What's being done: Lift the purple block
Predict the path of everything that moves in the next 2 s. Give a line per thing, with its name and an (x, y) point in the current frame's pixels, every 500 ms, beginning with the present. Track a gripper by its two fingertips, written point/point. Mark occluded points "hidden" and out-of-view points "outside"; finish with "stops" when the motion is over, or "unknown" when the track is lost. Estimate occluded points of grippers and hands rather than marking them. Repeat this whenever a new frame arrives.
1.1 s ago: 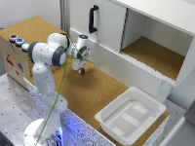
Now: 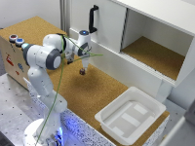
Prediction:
gripper: (87, 66)/(87, 59) (84, 63)/(77, 57) (84, 63)/(75, 59) (86, 68)/(78, 64) (87, 69)/(79, 65)

